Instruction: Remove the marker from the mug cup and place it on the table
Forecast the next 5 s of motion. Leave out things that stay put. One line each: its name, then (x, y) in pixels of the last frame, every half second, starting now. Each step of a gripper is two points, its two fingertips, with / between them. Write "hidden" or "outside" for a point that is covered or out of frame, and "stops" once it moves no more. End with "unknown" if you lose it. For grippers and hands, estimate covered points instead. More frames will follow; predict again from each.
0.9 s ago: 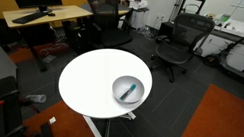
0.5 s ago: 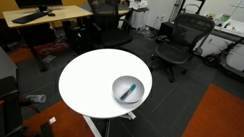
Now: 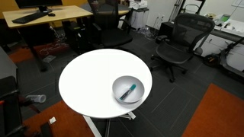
gripper: outside outside (80, 14)/(66, 12) (96, 43)/(84, 37) (106, 61)/(94, 52) (106, 61)/(94, 52) (107, 71)/(94, 62) (119, 79)/(105, 69) (127, 85)/(114, 75) (131, 89)/(118, 80) (132, 92)/(120, 83)

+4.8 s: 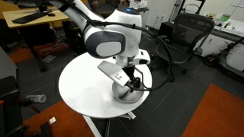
teal and black marker: (128, 92) (128, 92) (128, 92) (128, 92) (127, 91) (127, 86) (122, 77) (121, 71) (121, 65) (123, 67) (125, 71)
gripper: (132, 91)/(119, 82) (133, 94)/(121, 85) (134, 96)/(122, 87) (130, 94)/(125, 90) (129, 93)/(127, 91) (132, 87)/(129, 86) (125, 76)/(122, 75) (118, 64)/(116, 63) (122, 61)/(120, 61) (126, 67)/(124, 67) (129, 69)/(125, 68)

